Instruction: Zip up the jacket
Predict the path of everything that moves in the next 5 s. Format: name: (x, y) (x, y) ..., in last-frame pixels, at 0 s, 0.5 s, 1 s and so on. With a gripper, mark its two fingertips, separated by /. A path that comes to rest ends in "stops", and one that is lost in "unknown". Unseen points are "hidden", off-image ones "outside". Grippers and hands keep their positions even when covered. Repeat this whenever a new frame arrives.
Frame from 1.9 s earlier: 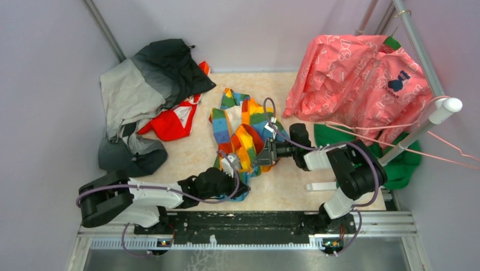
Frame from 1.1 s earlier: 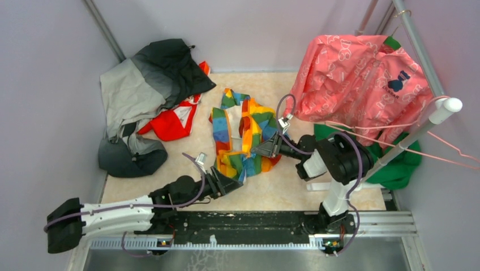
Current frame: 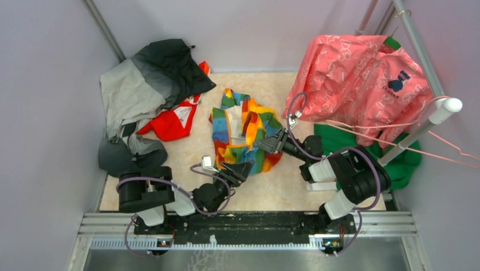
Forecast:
rainbow striped jacket: (244, 134) (244, 134) (243, 138) (242, 141) (242, 141) (242, 141) (242, 134) (243, 127) (246, 124) stops
robot's left gripper: (247, 164)/(253, 160) (239, 161)/(243, 155) (240, 161)/(242, 157) (210, 147)/(223, 140) (216, 112)/(232, 110) (223, 114)/(226, 114) (231, 100)/(231, 100) (252, 74)/(252, 74) (243, 92)/(256, 93) (229, 154)/(235, 151) (237, 168)/(239, 161)
robot's right gripper: (254, 142)/(254, 142) (254, 143)/(254, 143) (255, 147)/(255, 147) (257, 158)/(257, 158) (258, 161)/(258, 161) (258, 161)/(258, 161) (258, 159)/(258, 159) (256, 153)/(256, 153) stops

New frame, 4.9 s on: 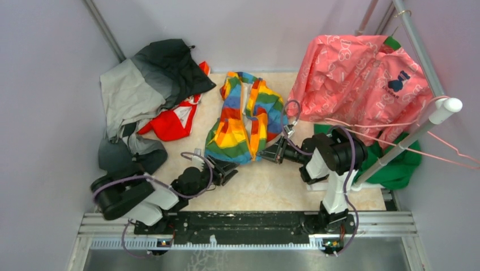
robot's left gripper: (237, 169)/(238, 162) (243, 163)/(244, 154) (246, 155)/(246, 155) (248, 160)/(248, 160) (247, 167)/(247, 167) (249, 164)/(249, 164) (244, 175)/(244, 175) (240, 180)/(240, 180) (241, 182)/(241, 182) stops
robot's right gripper: (256, 152)/(256, 152) (256, 151)/(256, 151) (255, 152)/(255, 152) (262, 155)/(262, 155) (264, 152)/(266, 151) (271, 150)/(275, 149) (254, 171)/(253, 162) (251, 186)/(248, 179) (244, 185)/(240, 177) (243, 189)/(240, 184) (242, 191)/(241, 187)

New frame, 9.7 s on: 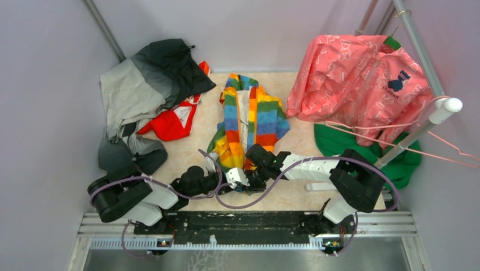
robot's left gripper: (240, 186)/(240, 186) (240, 185)/(240, 185) (240, 185)/(240, 185) (240, 185)/(240, 185) (239, 185)/(239, 185) (230, 186)/(235, 184) (231, 195)/(236, 191) (235, 189)/(238, 186) stops
robot's right gripper: (248, 194)/(246, 188) (247, 190)/(247, 187) (247, 190)/(246, 188) (246, 189)/(246, 189) (246, 186)/(246, 185) (246, 188)/(246, 188) (245, 188)/(245, 188) (245, 188)/(245, 188) (246, 188)/(246, 188) (246, 184)/(246, 184) (246, 179)/(246, 179)

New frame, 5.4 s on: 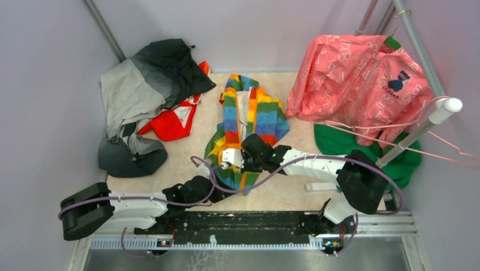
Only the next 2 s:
robot's right gripper: (248, 164)/(248, 164) (249, 126)/(249, 126) (247, 89)/(247, 89) (243, 75)/(243, 75) (242, 82)/(252, 63)

